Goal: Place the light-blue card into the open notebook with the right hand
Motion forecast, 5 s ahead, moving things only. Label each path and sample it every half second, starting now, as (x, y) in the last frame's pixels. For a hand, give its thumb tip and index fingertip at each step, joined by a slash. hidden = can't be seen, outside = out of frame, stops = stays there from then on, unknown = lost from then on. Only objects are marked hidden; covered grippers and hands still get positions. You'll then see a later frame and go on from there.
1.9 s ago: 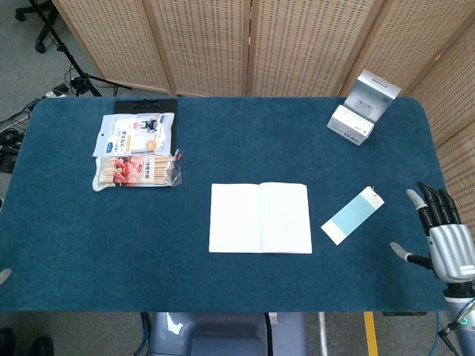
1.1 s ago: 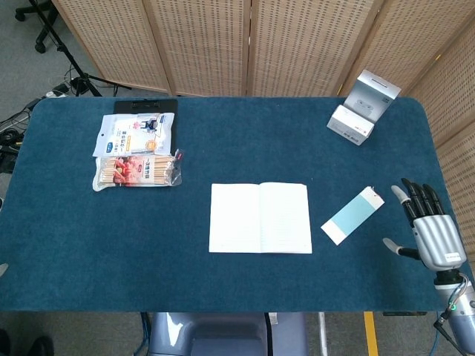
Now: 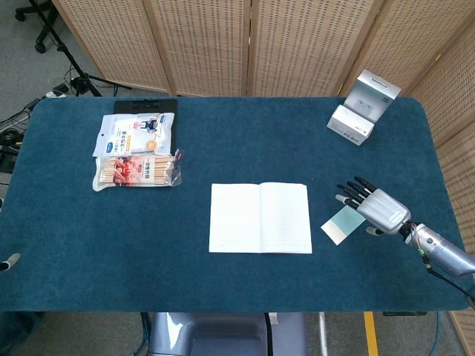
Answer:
light-blue card with tassel: (353, 216) (353, 216) (353, 216) (353, 216) (352, 217) (347, 217) (332, 203) (296, 178) (258, 191) (248, 204) (253, 214)
left robot hand: (19, 254)/(1, 200) (22, 254)/(2, 199) (23, 254)/(3, 199) (25, 254)/(3, 200) (25, 254)/(4, 200) (26, 254)/(5, 200) (26, 254)/(5, 200) (25, 254)/(4, 200) (26, 255)/(6, 200) (29, 256)/(11, 201) (31, 257)/(14, 202)
right robot hand: (367, 230)/(336, 197) (364, 233)/(333, 205) (363, 230)/(334, 204) (363, 230)/(336, 206) (359, 232)/(335, 209) (353, 230)/(330, 209) (337, 216)/(315, 196) (300, 192)/(278, 174) (254, 212)/(238, 203) (246, 226)/(231, 222) (251, 235)/(237, 233)

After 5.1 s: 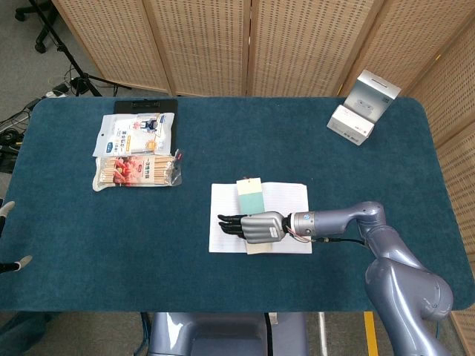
light-blue card with tassel: (254, 216) (252, 214) (241, 222) (241, 222) (241, 222) (241, 222) (244, 220) (248, 219) stops
right robot hand: (252, 237)/(239, 235) (251, 236)/(237, 234) (250, 228)/(224, 223) (249, 214)/(220, 204) (255, 218)/(234, 204) (253, 221)/(233, 211) (257, 221)/(239, 209) (262, 222)/(243, 206) stops

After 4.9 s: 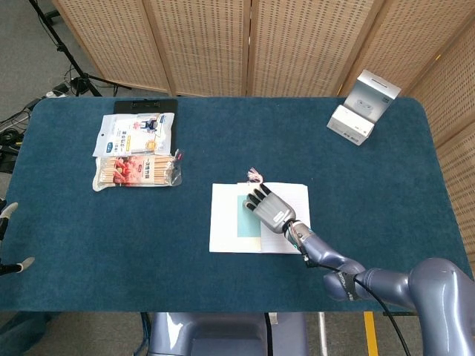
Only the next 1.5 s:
right robot hand: (262, 220)/(244, 203) (262, 222)/(244, 205) (259, 220)/(239, 202) (256, 214)/(230, 187)

